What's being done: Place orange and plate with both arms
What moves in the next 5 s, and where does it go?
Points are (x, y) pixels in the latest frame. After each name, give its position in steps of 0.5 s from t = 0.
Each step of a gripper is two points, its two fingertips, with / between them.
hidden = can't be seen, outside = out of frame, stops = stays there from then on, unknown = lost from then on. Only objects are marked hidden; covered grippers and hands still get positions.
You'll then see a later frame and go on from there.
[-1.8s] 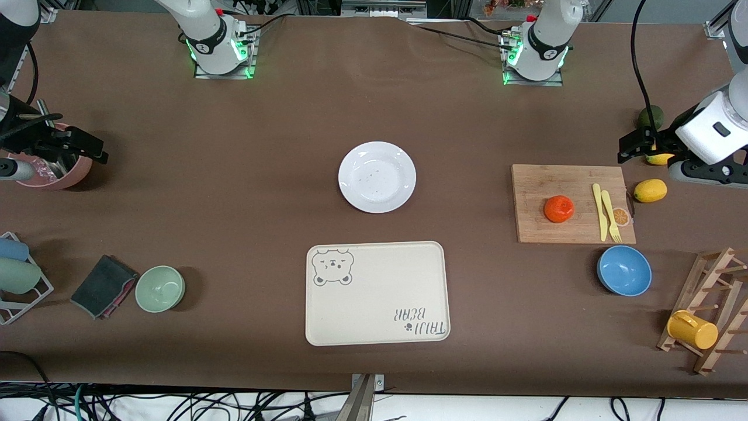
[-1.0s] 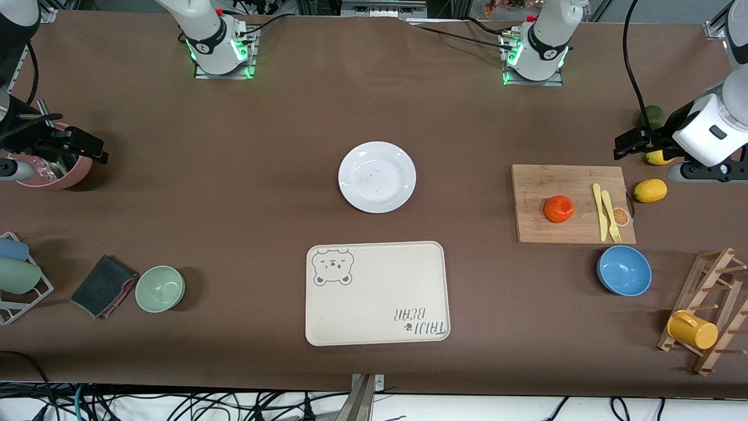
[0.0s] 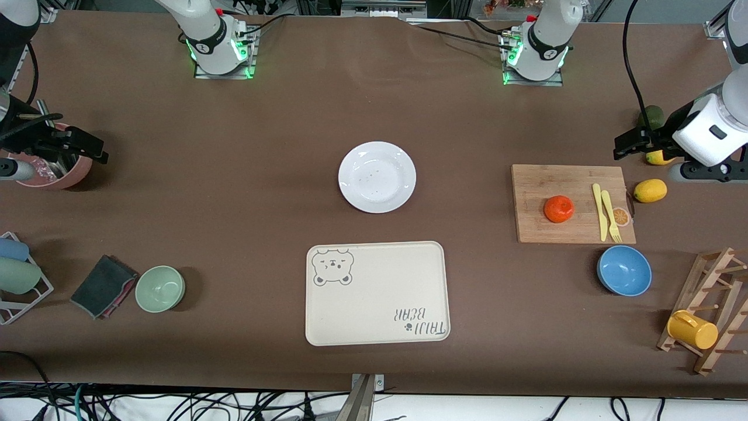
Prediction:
robot's left gripper: (617, 155)/(662, 155) (617, 155)/(662, 155) (617, 155)/(662, 155) (617, 155)/(662, 155) (617, 155)/(662, 155) (615, 154)/(660, 156) (605, 153)/(651, 156) (620, 162)/(663, 161) (616, 156)/(659, 156) (603, 151)/(646, 153) (613, 159)/(657, 159)

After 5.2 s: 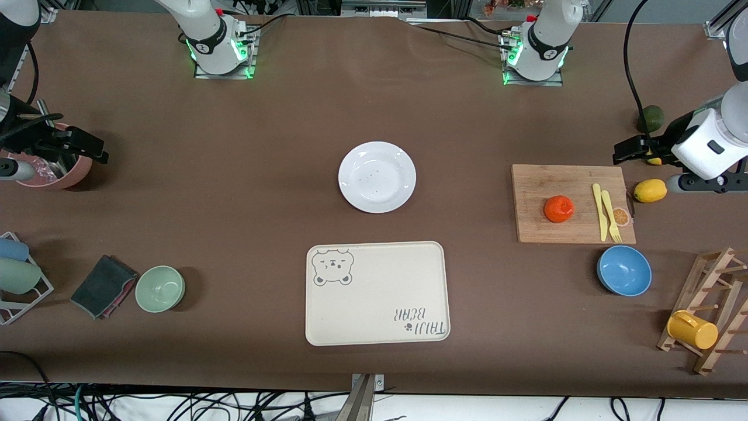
orange: (559, 209) (559, 209) (559, 209) (559, 209) (559, 209) (559, 209) (559, 209) (559, 209) (558, 209) (528, 210) (452, 189)
robot's left gripper: (616, 159)/(660, 159) (614, 162)/(659, 163) (612, 160)/(659, 161) (612, 174)/(658, 175) (587, 203)/(628, 205) (584, 204)/(622, 204) (557, 213)/(590, 213) (549, 214)/(580, 213) (547, 215)/(570, 215) (515, 215)/(537, 216) (431, 190)/(454, 193)

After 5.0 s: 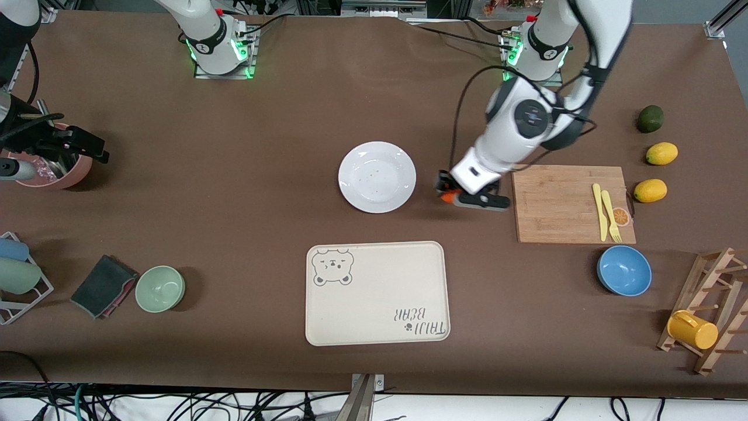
orange: (452, 189) hidden hidden (381, 181) stops
robot's left gripper: (437, 192)/(460, 195) (375, 175)/(397, 176) (371, 188)/(392, 188) (383, 195)/(415, 192) (518, 209)/(557, 206) (610, 170)/(653, 168) (613, 156)/(656, 154) stops
robot's right gripper: (60, 157)/(105, 159) (60, 157)/(105, 159) (60, 157)/(105, 158) (60, 157)/(105, 158) (60, 157)/(105, 158) (62, 157)/(107, 158) (135, 168)/(175, 163) (233, 183)/(263, 177) (287, 172)/(310, 169) (319, 163)/(337, 159) (332, 166)/(348, 162)

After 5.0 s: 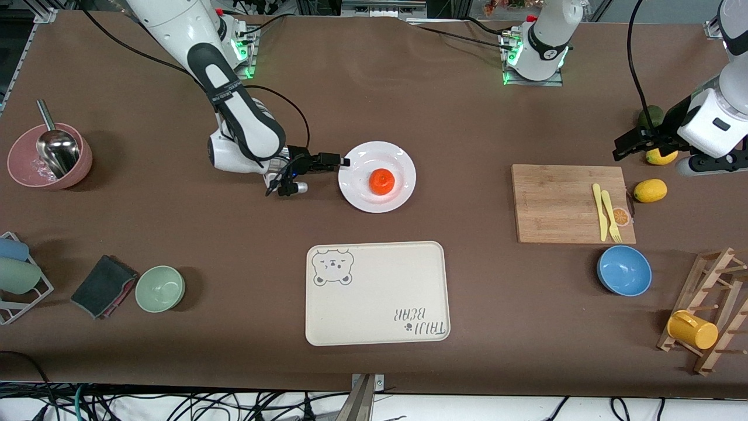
orange: (381, 181) (382, 181) (383, 182) (385, 192) (390, 223) (386, 251) (382, 279) (379, 300) (380, 300) (379, 299) (374, 299)
white plate: (376, 177) (377, 177) (379, 177) (377, 191) (381, 222) (377, 249) (374, 275) (372, 296) (373, 295) (372, 295) (367, 296)
robot's right gripper: (333, 167)/(349, 162) (345, 171)/(358, 166) (353, 176)/(354, 175) (349, 188)/(350, 188) (355, 216)/(355, 216) (348, 265)/(349, 265) (348, 279)/(348, 279) (350, 278)/(351, 279) (346, 277)/(356, 282) (326, 280)/(344, 281) (283, 271)/(307, 263)

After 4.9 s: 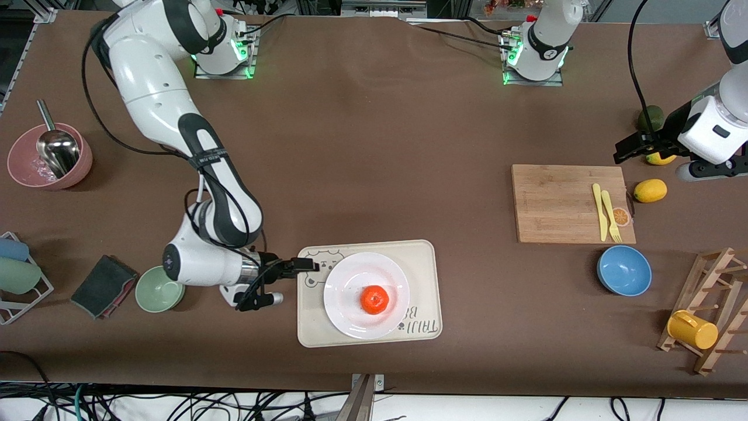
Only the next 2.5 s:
robot's right gripper: (294, 274)/(317, 268) (236, 250)/(264, 239) (174, 219)/(209, 205) (113, 173)/(154, 162) (68, 145)/(112, 139) (74, 146)/(118, 147)

